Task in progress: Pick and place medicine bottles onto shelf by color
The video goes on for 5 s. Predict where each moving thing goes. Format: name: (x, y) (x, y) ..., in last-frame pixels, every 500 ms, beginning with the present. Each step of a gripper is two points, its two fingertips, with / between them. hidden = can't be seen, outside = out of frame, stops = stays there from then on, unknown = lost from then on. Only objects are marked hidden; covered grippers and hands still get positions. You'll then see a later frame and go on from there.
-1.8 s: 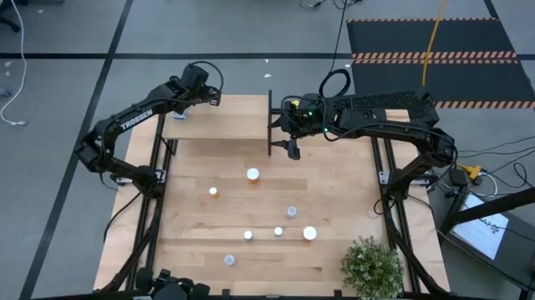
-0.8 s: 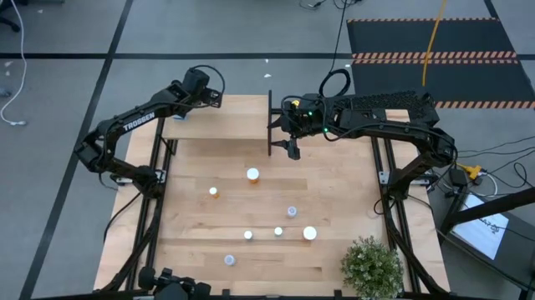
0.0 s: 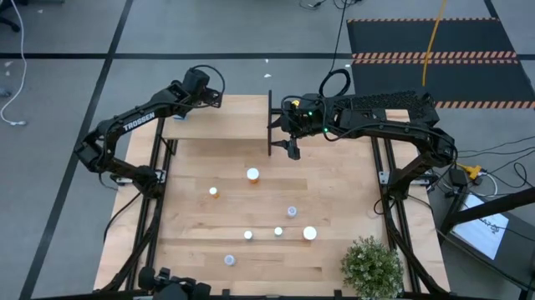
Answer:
robot's left gripper: (199, 89)/(208, 91) (192, 80)/(204, 83) (202, 95)/(212, 104) (221, 148)/(226, 161) (220, 177)/(228, 187) (213, 184)/(223, 190) (209, 188)/(221, 191) stops
robot's right gripper: (268, 143)/(268, 128) (268, 143)/(268, 128) (267, 146)/(267, 131) (269, 176)/(266, 162) (273, 202)/(270, 186) (272, 206)/(268, 190) stops

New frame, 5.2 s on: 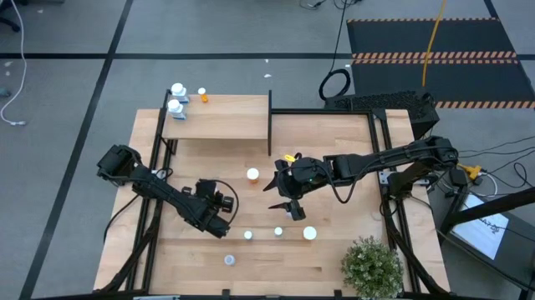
robot's left gripper: (210, 188)/(217, 190) (210, 188)/(217, 190) (214, 187)/(221, 189) (216, 176)/(223, 180) (219, 152)/(226, 156) (203, 123)/(211, 126) (190, 104)/(197, 107) (197, 103)/(205, 106) (195, 103)/(202, 105) (197, 106)/(204, 108) (197, 107)/(204, 108)
robot's right gripper: (269, 207)/(264, 191) (269, 207)/(264, 191) (269, 207)/(264, 191) (271, 208)/(266, 192) (275, 199)/(271, 182) (286, 186)/(282, 169) (289, 172)/(288, 155) (298, 169)/(298, 153) (303, 171)/(302, 154) stops

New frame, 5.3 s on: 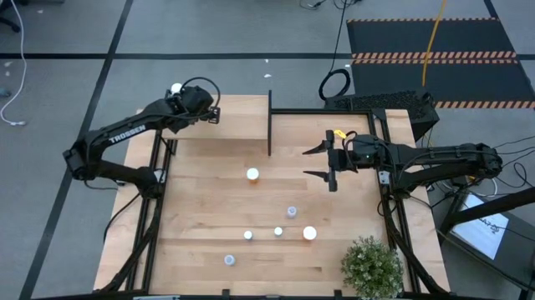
robot's left gripper: (196, 107)/(203, 108) (194, 105)/(203, 106) (201, 106)/(210, 110) (201, 110)/(213, 116) (202, 108)/(210, 119) (203, 110)/(207, 125) (199, 103)/(201, 119) (203, 101)/(204, 117) (203, 107)/(203, 122) (200, 108)/(202, 120) (204, 110)/(205, 118)
robot's right gripper: (303, 170)/(303, 154) (303, 170)/(303, 154) (303, 170)/(303, 154) (303, 170)/(303, 154) (302, 153)/(306, 137) stops

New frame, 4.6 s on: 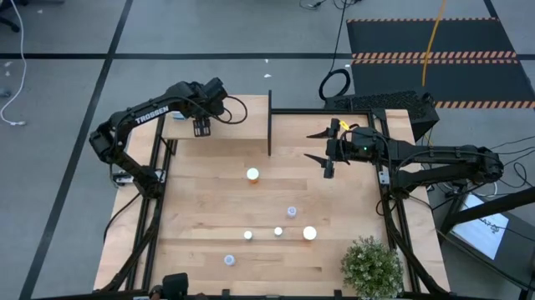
robot's left gripper: (201, 109)/(202, 120) (204, 111)/(205, 118) (205, 111)/(206, 117) (209, 111)/(211, 117) (223, 109)/(225, 115) (256, 121)/(259, 127) (290, 146)/(291, 154) (293, 152)/(294, 159) (289, 150)/(290, 158) (288, 151)/(289, 159) (284, 146)/(287, 161)
robot's right gripper: (304, 153)/(307, 137) (304, 153)/(307, 137) (304, 153)/(307, 137) (303, 153)/(306, 137) (288, 157)/(290, 141) (276, 157)/(278, 142) (276, 160)/(277, 144) (277, 162)/(278, 148) (277, 162)/(277, 154) stops

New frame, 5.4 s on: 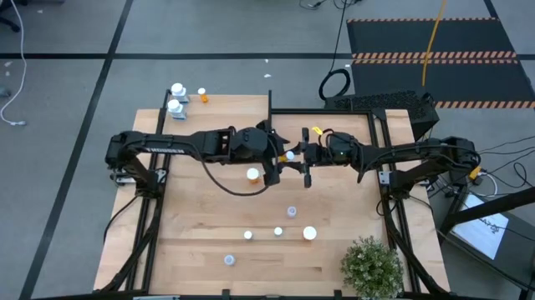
small orange bottle with white cap: (285, 157) (286, 157) (286, 158) (284, 157) (272, 148) (250, 133) (230, 123) (210, 112) (198, 106) stops
robot's left gripper: (289, 143)/(292, 162) (293, 150)/(295, 163) (293, 153)/(294, 161) (291, 153)/(292, 161) (281, 143)/(283, 151) (250, 124)/(253, 132) (234, 111)/(239, 117) (207, 100)/(214, 103) (195, 99)/(202, 101) (198, 103)/(205, 104) (199, 103)/(206, 104)
robot's right gripper: (278, 161)/(278, 155) (278, 161)/(278, 155) (278, 162)/(278, 155) (278, 164)/(278, 154) (279, 165)/(279, 153) (284, 165)/(284, 152) (285, 166)/(284, 153) (285, 160)/(285, 147) stops

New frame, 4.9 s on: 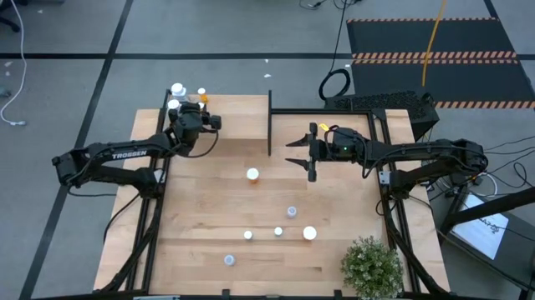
robot's left gripper: (199, 103)/(206, 104) (198, 103)/(205, 105) (197, 104)/(207, 105) (196, 101)/(209, 103) (193, 95)/(207, 98) (195, 103)/(208, 110) (206, 125)/(215, 137) (218, 156)/(224, 172) (230, 168)/(235, 183) (233, 171)/(238, 187) (234, 173)/(240, 188)
robot's right gripper: (285, 158)/(286, 146) (285, 158)/(286, 146) (285, 158)/(286, 146) (285, 158)/(286, 146) (285, 158)/(286, 146) (285, 158)/(286, 146) (285, 166)/(286, 155) (284, 194)/(284, 182) (287, 217)/(286, 204) stops

